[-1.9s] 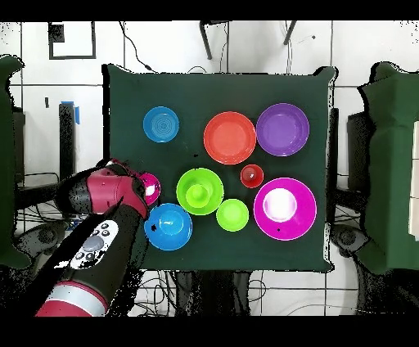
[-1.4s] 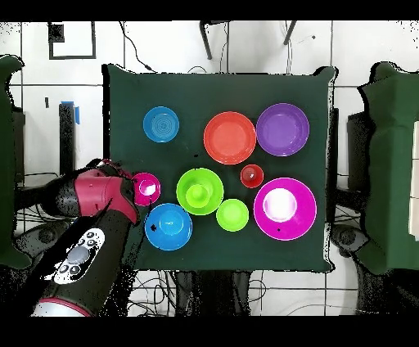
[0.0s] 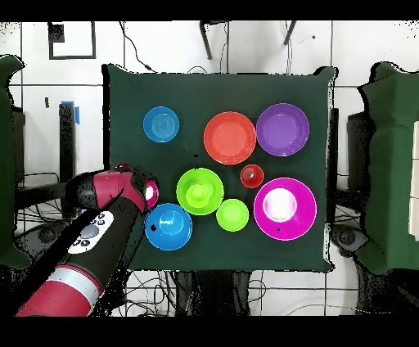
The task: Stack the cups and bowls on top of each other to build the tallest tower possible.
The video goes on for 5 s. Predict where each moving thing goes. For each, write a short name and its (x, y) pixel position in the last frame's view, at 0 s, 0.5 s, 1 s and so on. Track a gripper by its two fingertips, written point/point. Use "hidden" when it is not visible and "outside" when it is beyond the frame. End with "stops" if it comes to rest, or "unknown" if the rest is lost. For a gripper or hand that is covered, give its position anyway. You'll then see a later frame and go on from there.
small pink cup: (142, 193) (142, 194) (142, 194) (142, 194) (142, 194) (142, 194) (143, 195) (146, 196) (147, 196) (155, 184) (163, 175)
gripper: (142, 169)/(151, 175) (138, 165)/(147, 171) (127, 163)/(138, 170) (122, 167)/(132, 174) (125, 174)/(134, 182) (128, 178)/(137, 186) (130, 183)/(138, 190) (137, 186)/(137, 186) (138, 183)/(138, 183) (144, 173)/(144, 173) (166, 159)/(166, 159)

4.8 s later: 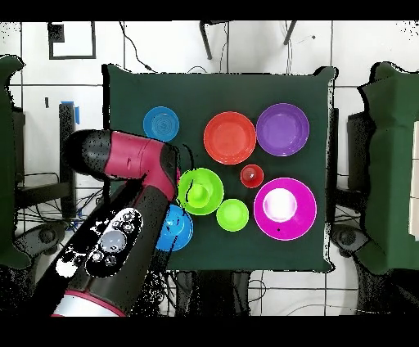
small pink cup: (163, 175) hidden hidden (216, 178) (214, 180) (212, 182) hidden hidden hidden (200, 194) (201, 192)
gripper: (155, 162)/(155, 162) (178, 158)/(178, 158) (197, 158)/(197, 158) (208, 159)/(208, 159) (205, 164)/(205, 164) (202, 167)/(202, 167) (199, 174)/(199, 174) (195, 181)/(195, 181) stops

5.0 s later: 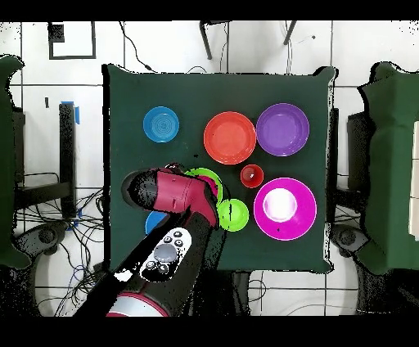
small pink cup: (201, 192) (200, 193) (197, 192) (193, 192) (193, 195) (199, 200) (199, 201) (197, 197) (199, 191) stops
gripper: (193, 178)/(193, 178) (193, 179)/(193, 179) (190, 179)/(190, 179) (185, 180)/(185, 180) (186, 183)/(186, 183) (192, 188)/(192, 188) (192, 187)/(196, 192) (189, 173)/(198, 182) (186, 164)/(195, 173) (182, 158)/(192, 168) (180, 157)/(190, 167)

